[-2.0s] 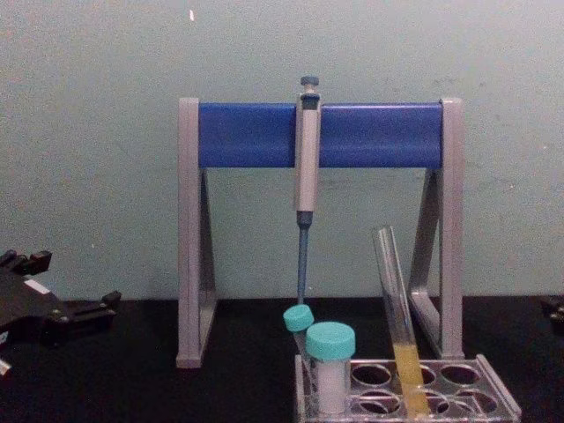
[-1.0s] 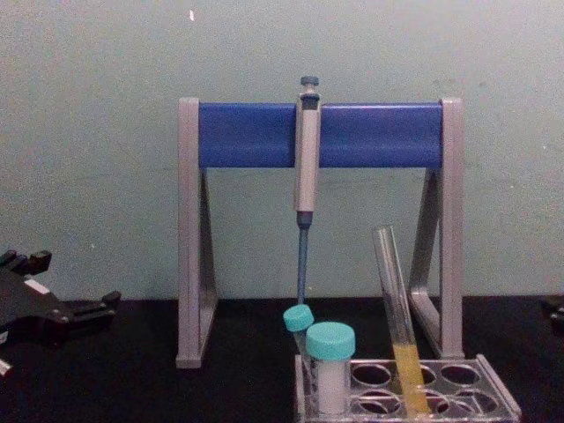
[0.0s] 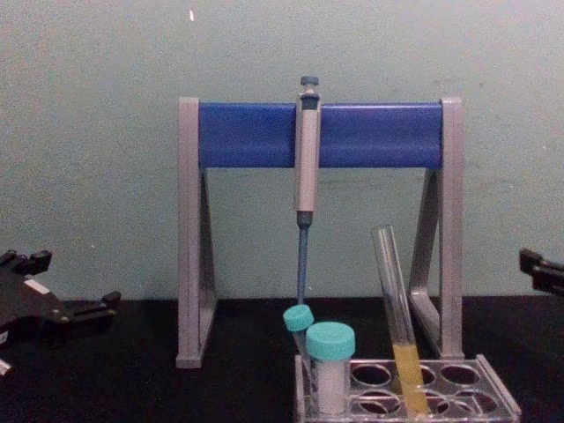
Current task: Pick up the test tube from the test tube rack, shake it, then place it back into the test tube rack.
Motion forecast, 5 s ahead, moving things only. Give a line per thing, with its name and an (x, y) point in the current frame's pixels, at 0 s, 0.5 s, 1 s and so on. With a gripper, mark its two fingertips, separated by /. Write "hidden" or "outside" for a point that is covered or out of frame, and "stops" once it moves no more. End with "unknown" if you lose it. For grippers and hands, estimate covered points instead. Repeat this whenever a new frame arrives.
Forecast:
robot's right gripper: (524, 256)/outside (458, 238)/(516, 205) (398, 268)/(450, 232) (375, 287)/(424, 253) (361, 295)/(408, 262) (359, 296)/(406, 265) (360, 295)/(408, 265) (361, 295)/(409, 265) (367, 289)/(399, 269) (380, 282)/(392, 275) (380, 282)/(392, 275)

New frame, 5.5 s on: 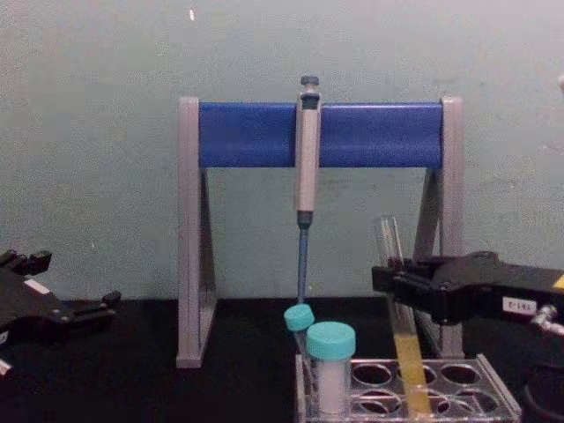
glass test tube with yellow liquid: (403, 317) (412, 276) (436, 214) (465, 194) (424, 198) (418, 217) (479, 214) (476, 190) (429, 182) (478, 226) (497, 211)
robot's right gripper: (379, 275)/(390, 268) (388, 226)/(401, 219) (423, 159)/(436, 153) (451, 144)/(465, 138) (410, 149)/(423, 143) (404, 160)/(414, 154) (476, 176)/(486, 168) (469, 130)/(483, 125) (425, 122)/(434, 122) (463, 160)/(470, 157) (476, 156)/(488, 149)

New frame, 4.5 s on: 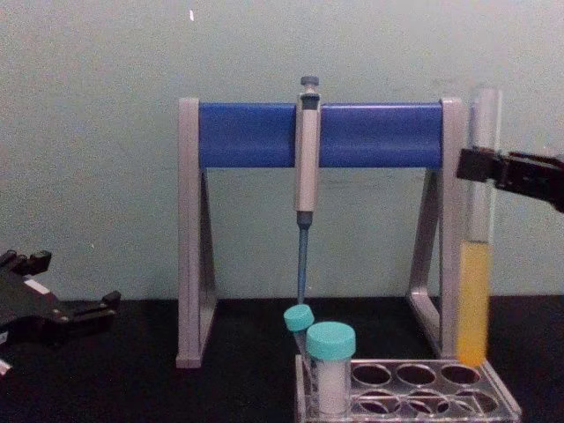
glass test tube with yellow liquid: (478, 226) (497, 211) (493, 221) (490, 231) (486, 241) (462, 225) (438, 209) (448, 214) (451, 222) (436, 249) (426, 272)
robot's right gripper: (463, 160)/(470, 157) (476, 156)/(488, 149) (427, 138)/(439, 133) (407, 154)/(415, 151) (466, 183)/(475, 177) (463, 153)/(476, 146) (411, 132)/(422, 128) (432, 155)/(441, 149) (435, 166)/(444, 160) (423, 197)/(432, 190) (412, 220)/(421, 213)

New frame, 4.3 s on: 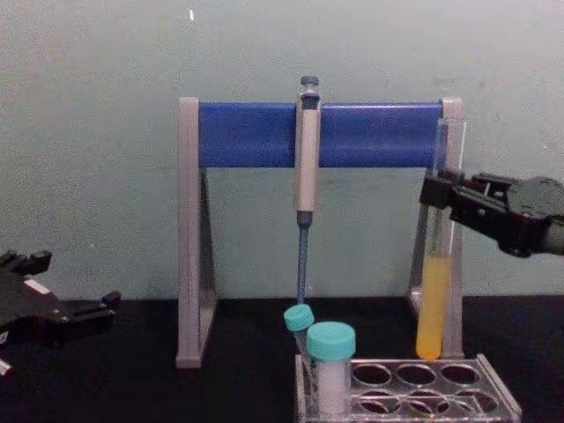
glass test tube with yellow liquid: (440, 240) (430, 263) (420, 286) (412, 309) (409, 320) (407, 327) stops
robot's right gripper: (427, 185)/(436, 178) (418, 211)/(427, 204) (403, 234)/(412, 226) (395, 256)/(404, 249) (390, 274)/(399, 266) (388, 283)/(397, 275) (389, 282)/(398, 275) (381, 286)/(400, 270) (373, 294)/(409, 264) (374, 287)/(412, 255) (429, 173)/(485, 148)

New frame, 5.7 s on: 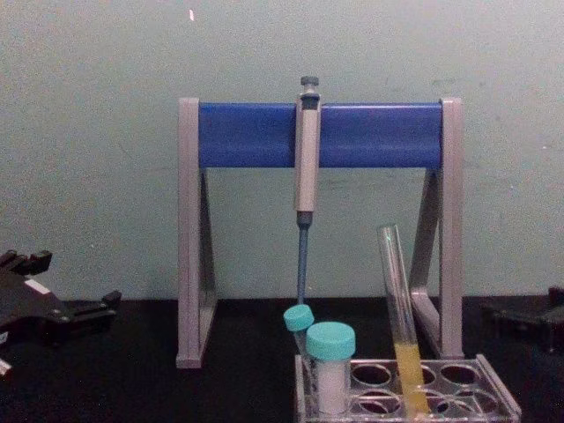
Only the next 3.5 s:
robot's right gripper: (489, 311)/(553, 292) (487, 321)/(551, 303) stops

